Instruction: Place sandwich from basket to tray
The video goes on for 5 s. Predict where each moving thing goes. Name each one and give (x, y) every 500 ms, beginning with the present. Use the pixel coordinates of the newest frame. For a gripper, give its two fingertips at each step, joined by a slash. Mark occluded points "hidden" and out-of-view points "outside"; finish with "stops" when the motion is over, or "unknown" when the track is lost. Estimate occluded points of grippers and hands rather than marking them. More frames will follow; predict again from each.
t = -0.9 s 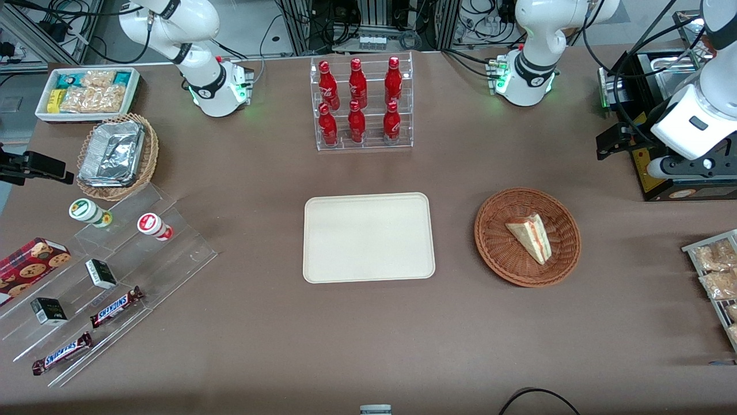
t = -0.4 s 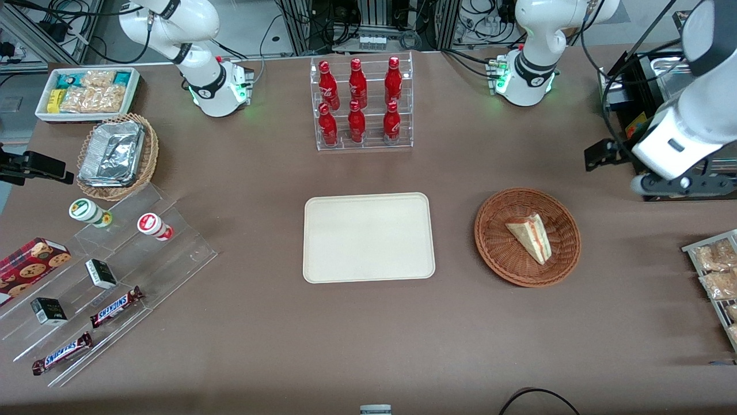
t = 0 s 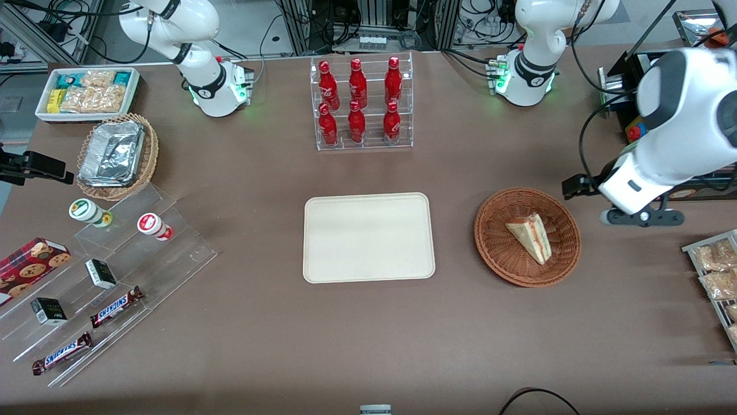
triangular sandwich: (531, 236) (531, 236) (531, 236) (531, 236) (531, 236) (531, 236) (531, 236) (531, 236) (529, 241) (481, 249) (419, 249)
gripper: (567, 195)/(608, 196) (542, 213)/(579, 214) (529, 220)/(562, 215) (523, 228)/(548, 213) (521, 231)/(540, 211) (517, 238)/(537, 218) (516, 239)/(537, 220) (524, 232)/(532, 226) (531, 233)/(537, 229) (481, 238)/(487, 236) (417, 234)/(423, 233)

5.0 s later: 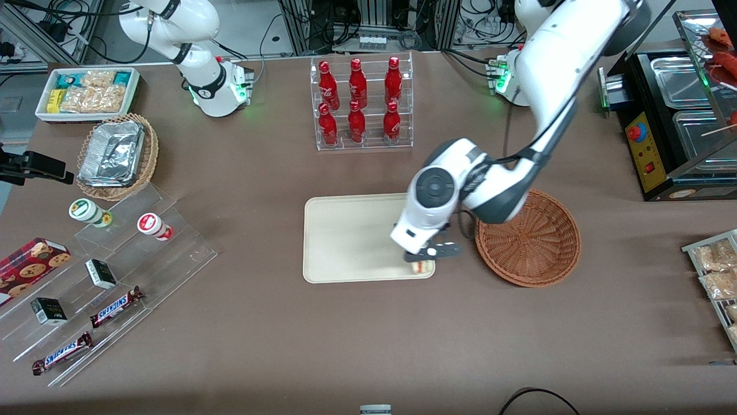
triangular sandwich: (419, 249) (385, 245) (370, 241) stops
gripper: (417, 234)/(424, 233) (379, 231)/(385, 230) (365, 228)/(371, 227) (367, 226)/(373, 225) (364, 227)/(374, 224) (350, 227)/(381, 220) (351, 220)/(385, 212) (384, 221)/(420, 213) (448, 231)/(487, 225) (493, 227)/(535, 224) (553, 200)/(598, 204)

